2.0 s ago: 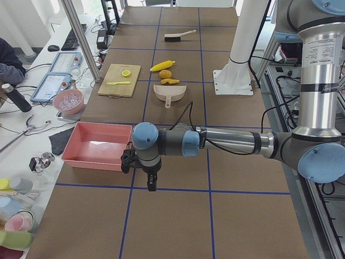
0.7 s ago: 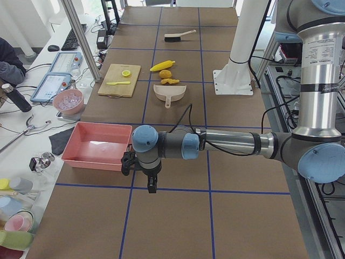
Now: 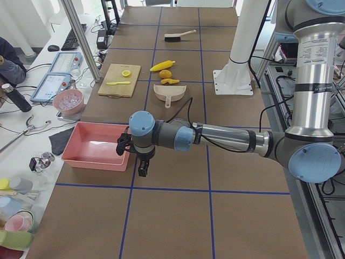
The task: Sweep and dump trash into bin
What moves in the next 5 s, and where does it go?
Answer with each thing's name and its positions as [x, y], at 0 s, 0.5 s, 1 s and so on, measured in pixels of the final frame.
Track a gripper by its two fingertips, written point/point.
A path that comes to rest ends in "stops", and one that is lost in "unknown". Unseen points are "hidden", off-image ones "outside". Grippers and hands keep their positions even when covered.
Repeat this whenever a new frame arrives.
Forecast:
hand brush with black bristles: [177, 37] [177, 37] [177, 37] [177, 37] [177, 37] [177, 37] [177, 36] [176, 34] [173, 34] [169, 38] [166, 43]
robot's left gripper: [145, 174]/[150, 156] [140, 155]/[147, 139] [139, 141]/[150, 128] [142, 125]/[154, 115] [139, 118]/[153, 113] [137, 115]/[153, 113] [138, 117]/[153, 114] [148, 115]/[163, 114] [159, 111]/[174, 111] [157, 106]/[171, 107] [157, 107]/[171, 107]
robot's right gripper: [176, 4]/outside [175, 7]/[176, 3] [177, 20]/[176, 15] [181, 29]/[181, 25] [186, 33]/[185, 29] [187, 37]/[186, 32] [188, 37]/[187, 35] [188, 36]/[188, 34] [185, 35]/[184, 34] [183, 40]/[182, 39] [178, 41]/[177, 39]

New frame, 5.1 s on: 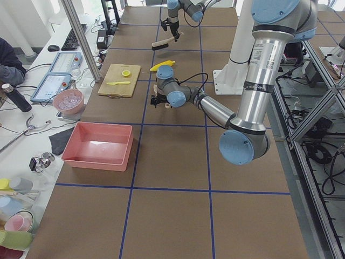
hand brush with black bristles: [165, 43] [166, 50] [167, 56] [170, 60] [174, 63] [176, 66] [177, 69] [179, 72] [179, 75] [180, 78] [180, 79]
yellow corn cob: [162, 66] [162, 66] [162, 66] [163, 68] [164, 71] [165, 73] [165, 76] [165, 79] [165, 81] [164, 83] [165, 84]
robot's right gripper: [177, 41]/[175, 39] [173, 50]/[172, 48] [178, 56]/[177, 55] [181, 60]/[180, 58] [184, 65]/[184, 63] [186, 68]/[185, 66] [187, 70]/[186, 68] [187, 74]/[187, 73] [189, 77]/[189, 76] [187, 81]/[187, 80] [187, 83]/[187, 82]

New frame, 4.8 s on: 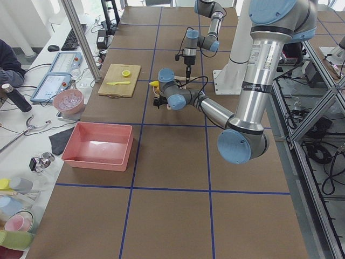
hand brush with black bristles: [180, 80] [180, 78] [175, 73] [170, 67] [165, 64] [162, 69] [164, 74] [168, 77] [171, 79] [175, 80] [176, 81]
yellow corn cob: [164, 84] [166, 83] [166, 83] [166, 83] [166, 83] [166, 83] [167, 84] [169, 85] [171, 86] [172, 86] [174, 88]
robot's right gripper: [187, 83]/[187, 82] [187, 82]/[187, 81] [182, 74]/[182, 73] [180, 66]/[180, 65] [178, 64]/[177, 63] [174, 69]/[174, 68] [175, 74]/[174, 72] [181, 79]/[180, 77] [185, 81]/[184, 80] stops

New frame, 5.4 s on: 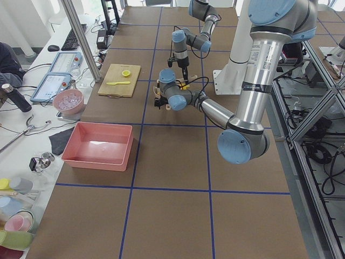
hand brush with black bristles: [177, 81] [177, 81] [177, 80] [178, 79] [179, 76] [181, 73] [182, 69] [181, 66] [180, 63] [179, 61] [179, 52]
robot's left gripper: [160, 108]/[174, 108] [161, 108]/[175, 107] [163, 107]/[176, 107] [163, 107]/[176, 107] [163, 107]/[176, 106] [163, 106]/[176, 106] [163, 107]/[175, 106] [164, 107]/[174, 106] stops
robot's right gripper: [187, 84]/[187, 82] [187, 84]/[188, 82] [187, 82]/[187, 80] [187, 81]/[188, 79] [188, 81]/[188, 79] [190, 76]/[191, 74] [192, 70]/[193, 69] [192, 68]/[192, 66] [191, 65]/[191, 63] [191, 61]/[192, 59] [192, 51]/[192, 49]

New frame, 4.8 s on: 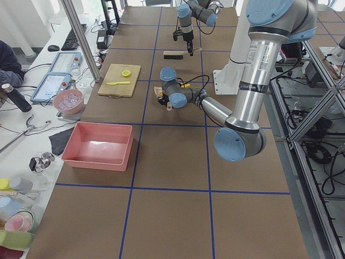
hand brush with black bristles: [179, 54] [179, 48] [180, 44] [180, 41] [180, 39] [180, 36] [179, 33] [178, 30] [180, 32] [181, 34] [183, 35]
beige dustpan: [170, 96] [169, 95] [168, 95] [167, 93] [165, 89] [152, 95] [139, 101] [126, 107] [122, 121] [119, 136] [115, 150]
yellow corn cob: [176, 88] [173, 89] [170, 89] [168, 87] [165, 83] [153, 87] [141, 91] [129, 95] [123, 109] [118, 124] [113, 138]
brown toy potato: hidden hidden hidden hidden hidden hidden hidden [127, 106] [123, 119] [119, 133] [114, 147]
toy ginger root: hidden hidden hidden hidden hidden hidden hidden [137, 101] [133, 114] [128, 127] [124, 140]
robot's left gripper: [167, 107]/[172, 106] [167, 106]/[172, 106] [167, 104]/[172, 104] [167, 102]/[172, 102] [167, 98]/[172, 97] [161, 93]/[167, 92] [151, 99]/[156, 97] [141, 121]/[146, 118] [138, 144]/[143, 139] [136, 152]/[141, 147] [132, 155]/[137, 150]
robot's right gripper: [192, 56]/[192, 54] [192, 47]/[192, 45] [192, 45]/[192, 43] [192, 43]/[192, 41] [192, 41]/[192, 39] [193, 34]/[192, 32] [190, 30]/[190, 28] [189, 32]/[189, 30] [189, 35]/[188, 33] [190, 37]/[190, 35] [193, 37]/[193, 35]

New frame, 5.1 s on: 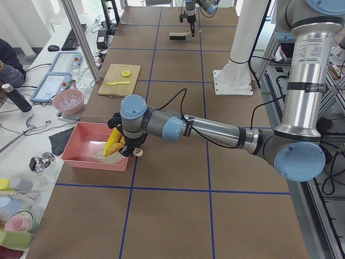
beige dustpan: [115, 153] [109, 153] [110, 147] [126, 125] [142, 104] [158, 93] [167, 90] [171, 88] stops
yellow corn cob: [112, 140] [95, 144] [84, 146] stops
brown toy potato: [114, 149] [105, 145] [100, 143] stops
robot's left gripper: [130, 155]/[136, 150] [122, 152]/[128, 147] [119, 149]/[125, 145] [118, 127]/[124, 123] [137, 111]/[143, 110] [157, 102]/[162, 104] [165, 97]/[170, 98] [166, 97]/[171, 98] [169, 97]/[174, 98] stops
robot's right gripper: [193, 37]/[193, 35] [195, 37]/[195, 36] [195, 38]/[195, 36] [195, 38]/[194, 34] [190, 34]/[190, 29] [181, 24]/[182, 19] [173, 12]/[173, 7] [169, 7]/[170, 2] [170, 7]/[171, 1] [170, 6]/[172, 0] [172, 2]/outside

